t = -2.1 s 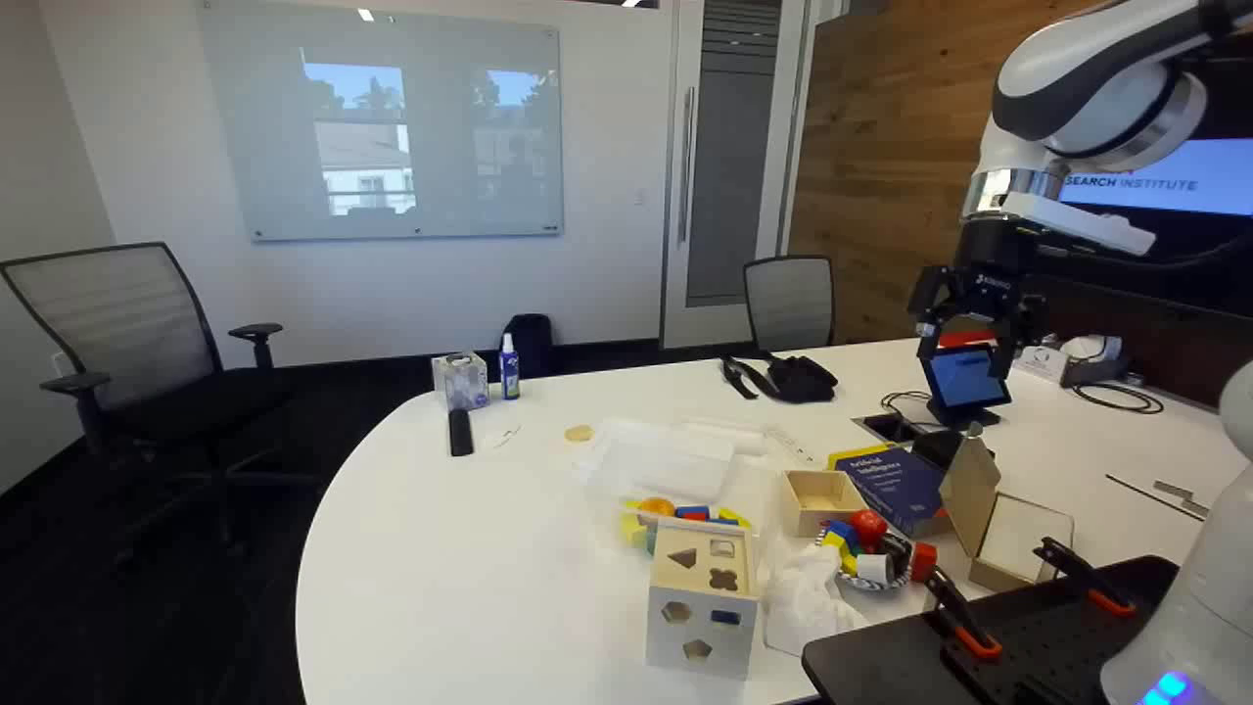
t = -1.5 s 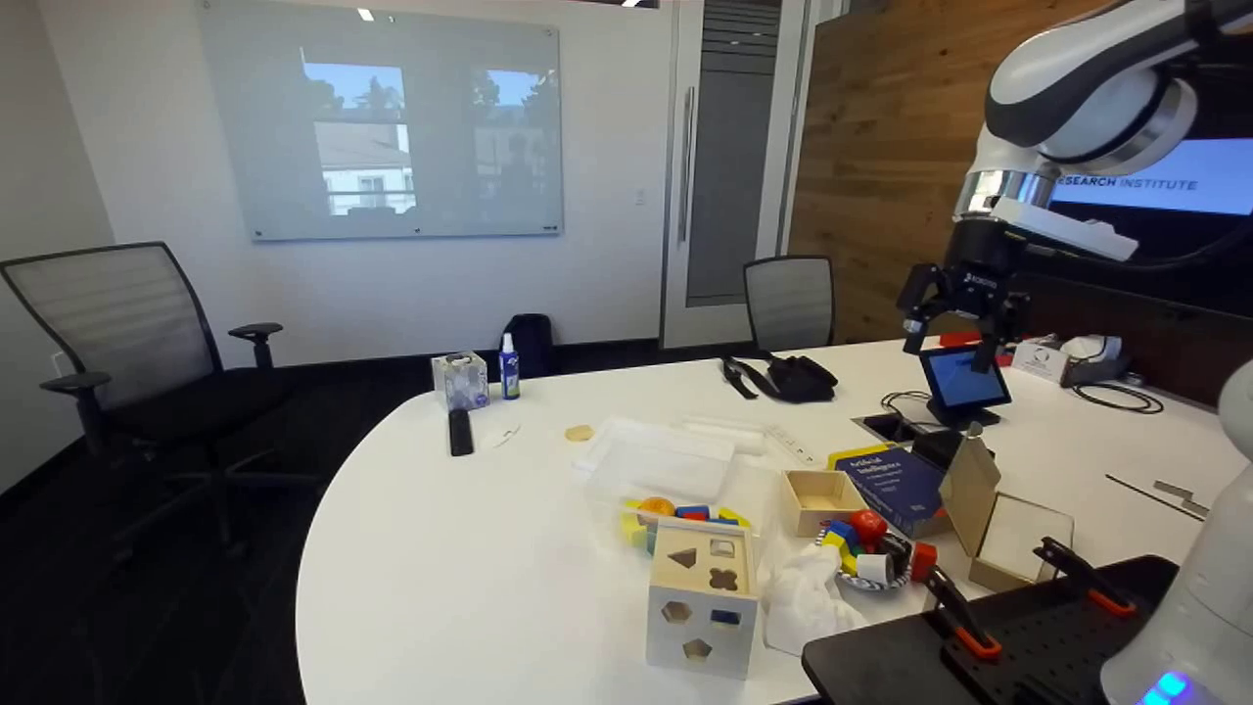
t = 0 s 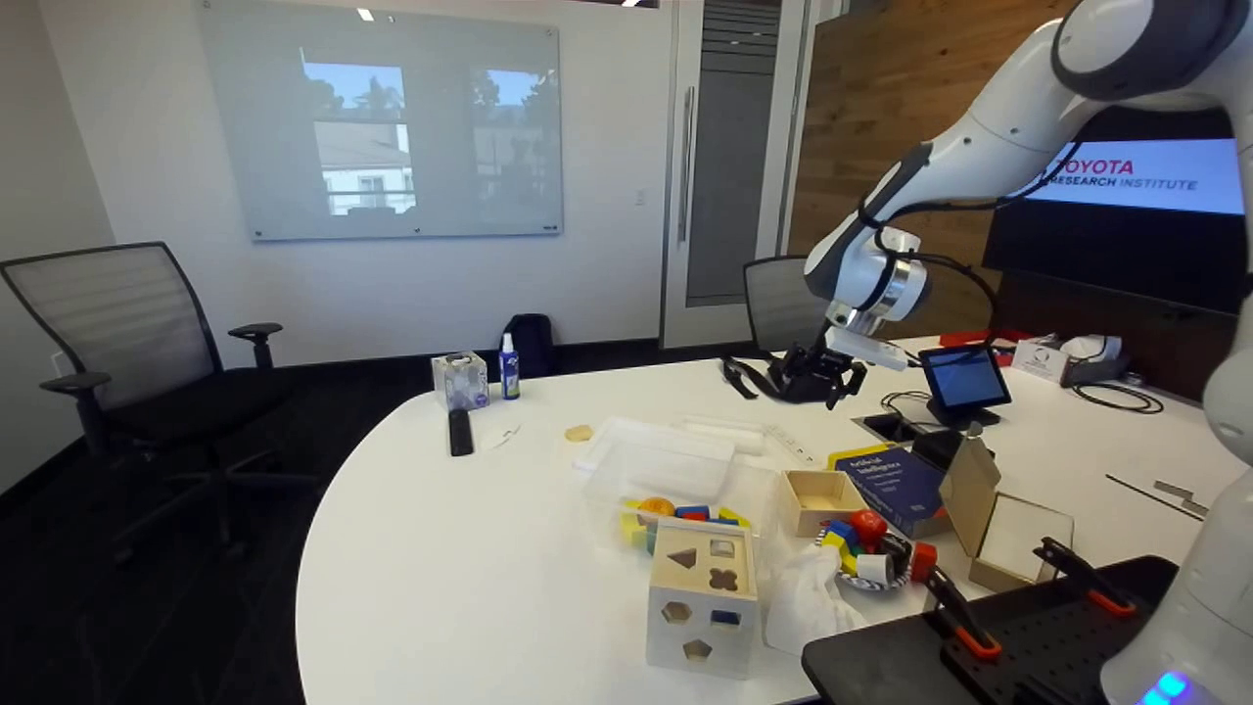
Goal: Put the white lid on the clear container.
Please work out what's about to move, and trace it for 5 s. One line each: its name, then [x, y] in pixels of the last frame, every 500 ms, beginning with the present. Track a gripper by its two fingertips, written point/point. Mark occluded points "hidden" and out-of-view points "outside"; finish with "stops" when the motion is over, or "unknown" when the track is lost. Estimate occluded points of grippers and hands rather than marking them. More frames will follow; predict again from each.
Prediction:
white plastic lid: [658, 458] [658, 458] [658, 458] [658, 458] [658, 453] [658, 447] [657, 435] [647, 412] [637, 400] [643, 415] [656, 431]
gripper: [828, 406]/[787, 394] [797, 424]/[761, 410] [770, 447]/[737, 433] [742, 459]/[712, 444] [726, 462]/[701, 446] [715, 448]/[707, 442] [708, 415]/[707, 413] [698, 389]/[697, 388] [686, 367]/[685, 366] [690, 379]/[689, 378] [713, 400]/[712, 399]

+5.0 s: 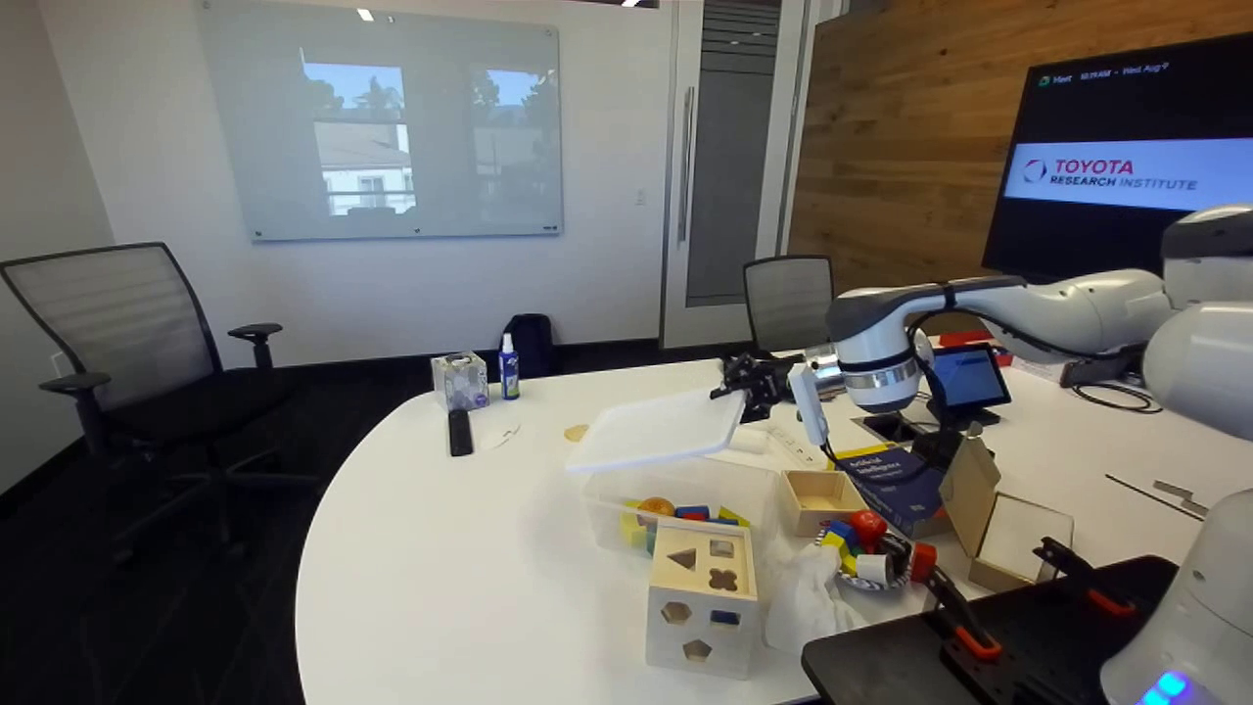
white plastic lid: [656, 431] [671, 446] [675, 456] [680, 463] [684, 471] [687, 479] [693, 486] [703, 491] [705, 492] stops
clear plastic container with toys: [679, 511] [679, 511] [681, 512] [683, 513] [686, 513] [688, 514] [691, 518] [696, 524] [697, 525] stops
gripper: [713, 400]/[712, 399] [734, 414]/[733, 412] [728, 428]/[727, 427] [738, 438]/[737, 437] [755, 451]/[754, 449] [755, 458]/[754, 457] [762, 470]/[761, 469] [774, 483]/[773, 482] [774, 483]/[772, 482] [774, 482]/[772, 481] [797, 498]/[772, 485]

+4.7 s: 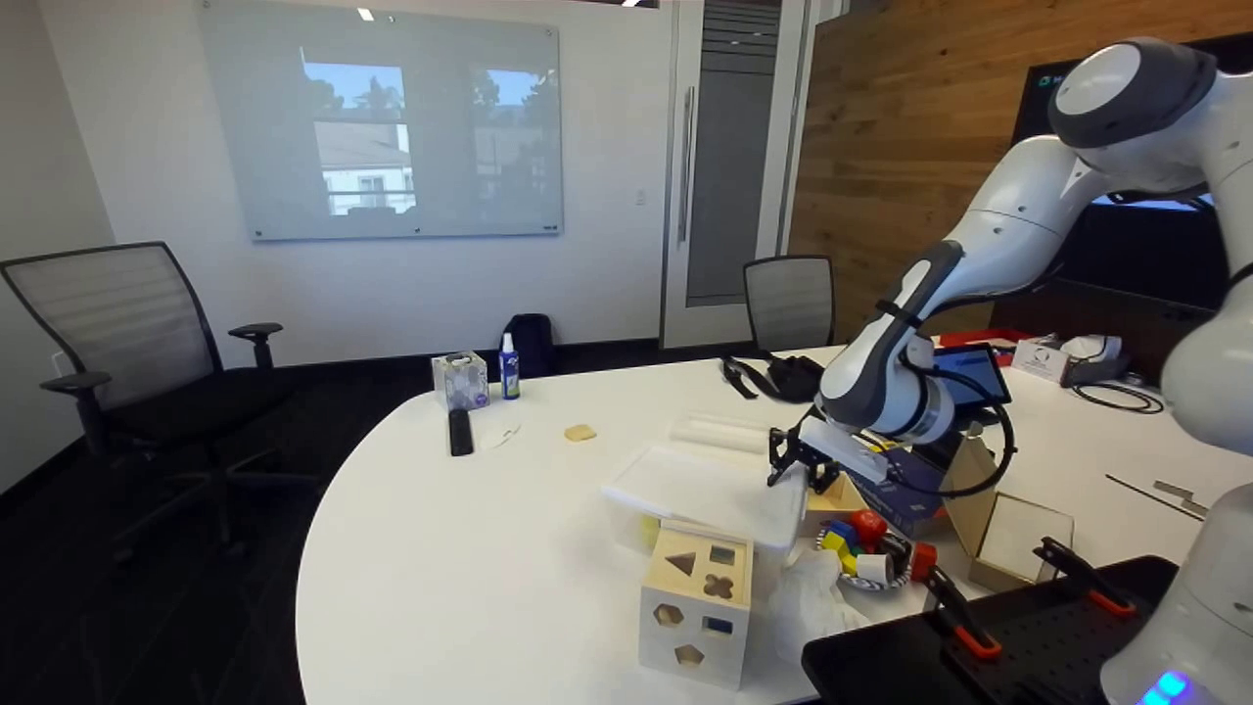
white plastic lid: [707, 493] [712, 499] [710, 497] [708, 495] [706, 493] [705, 493] [703, 493] [710, 496] [723, 501] [736, 506] [747, 511]
clear plastic container with toys: [699, 527] [708, 532] [712, 534] [717, 536] [718, 537] [718, 537] [718, 537] [721, 537] [724, 537] [728, 537] [737, 538]
gripper: [780, 487]/[772, 483] [804, 503]/[770, 486] [818, 508]/[773, 486] [811, 491]/[766, 470] [813, 481]/[767, 463] [769, 448]/[729, 431] [715, 465]/[680, 447] [717, 474]/[680, 459] [731, 480]/[691, 471] [759, 489]/[716, 488] [771, 495]/[727, 497]

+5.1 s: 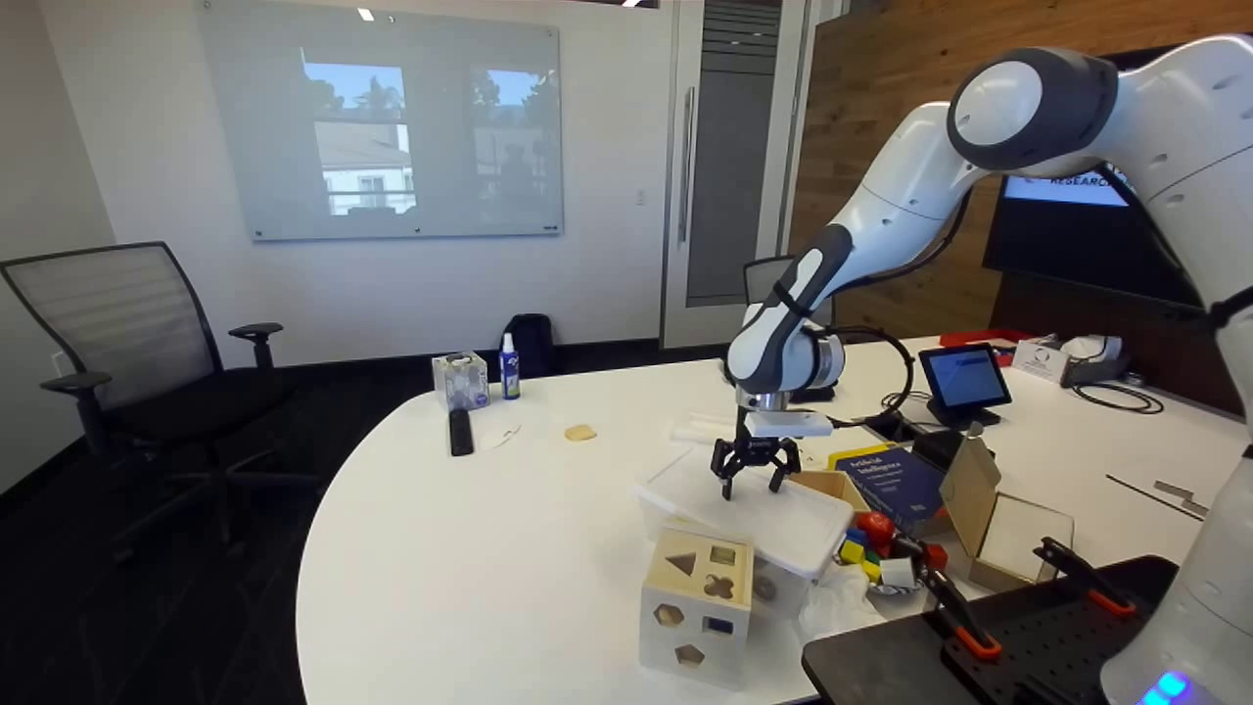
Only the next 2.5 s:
gripper: [772, 494]/[728, 497] [774, 503]/[732, 508] [772, 500]/[730, 504] [772, 501]/[729, 503] [766, 495]/[724, 493] [749, 461]/[707, 456]

